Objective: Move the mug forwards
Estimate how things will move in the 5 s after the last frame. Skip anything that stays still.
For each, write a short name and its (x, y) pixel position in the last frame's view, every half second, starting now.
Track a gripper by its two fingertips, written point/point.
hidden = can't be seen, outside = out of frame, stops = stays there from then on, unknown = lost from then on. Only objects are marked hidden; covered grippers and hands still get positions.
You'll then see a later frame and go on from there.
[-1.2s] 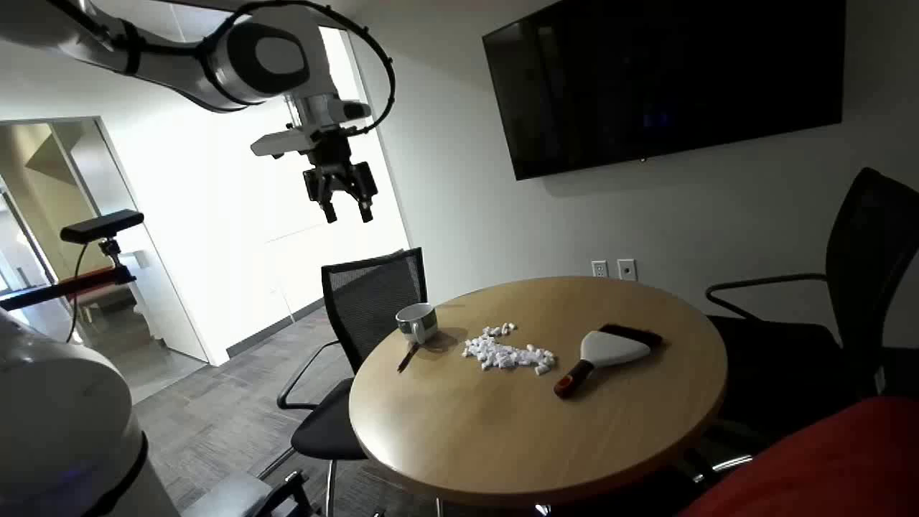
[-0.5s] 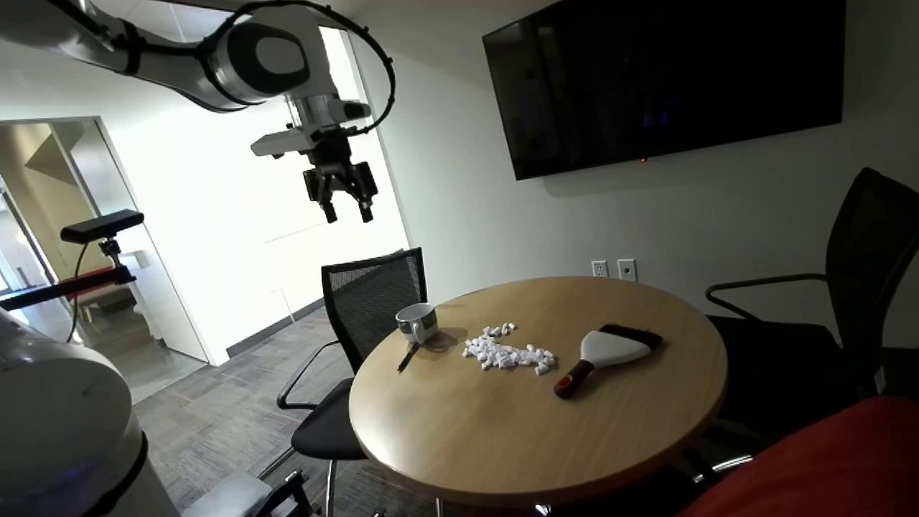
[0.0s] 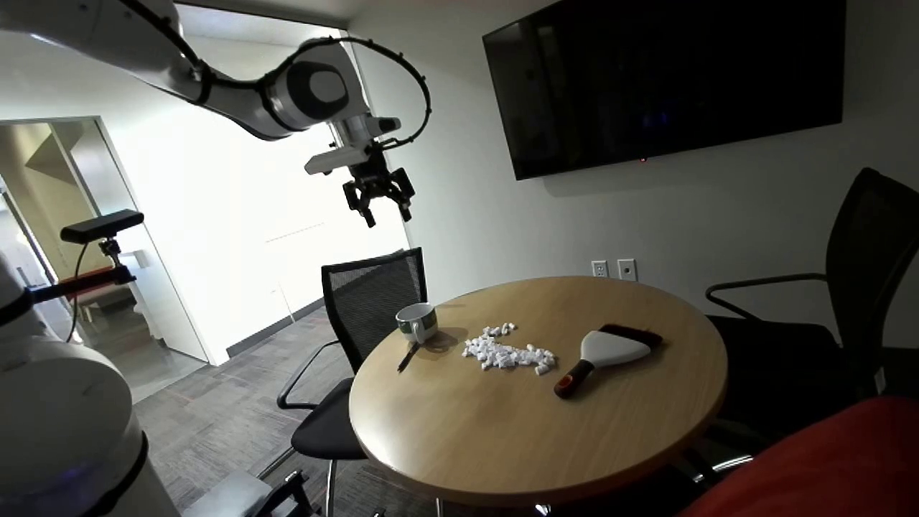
gripper: (408, 220)/(374, 225) (421, 229)/(389, 235) (424, 237)/(392, 243) (436, 271)/(405, 275) (439, 287)/(410, 290) (438, 288)/(409, 291) (439, 307)/(412, 311) (444, 308)/(418, 314) (445, 311)/(429, 314) (439, 312)/(436, 313) (437, 311)/(435, 312)

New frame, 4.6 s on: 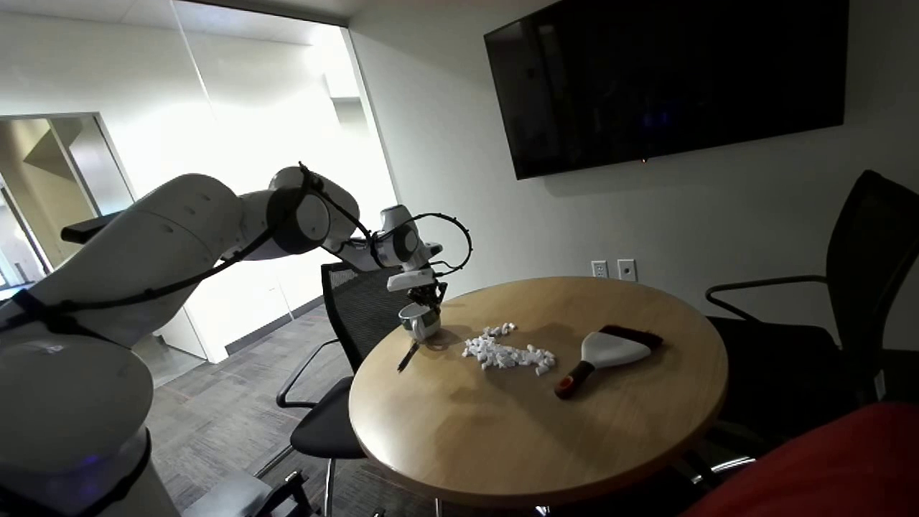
green and white mug: (421, 322) (419, 321) (418, 314) (414, 317) (412, 336) (411, 356) (407, 362) (417, 364) (423, 361) (428, 366) (430, 370)
gripper: (439, 312)/(436, 312) (437, 310)/(434, 311) (436, 304)/(433, 305) (434, 307)/(431, 307) (436, 315)/(433, 316) (438, 341)/(435, 341) (427, 357)/(424, 356) (439, 360)/(436, 359) (442, 355)/(439, 354) (448, 357)/(445, 357) (452, 363)/(448, 363)

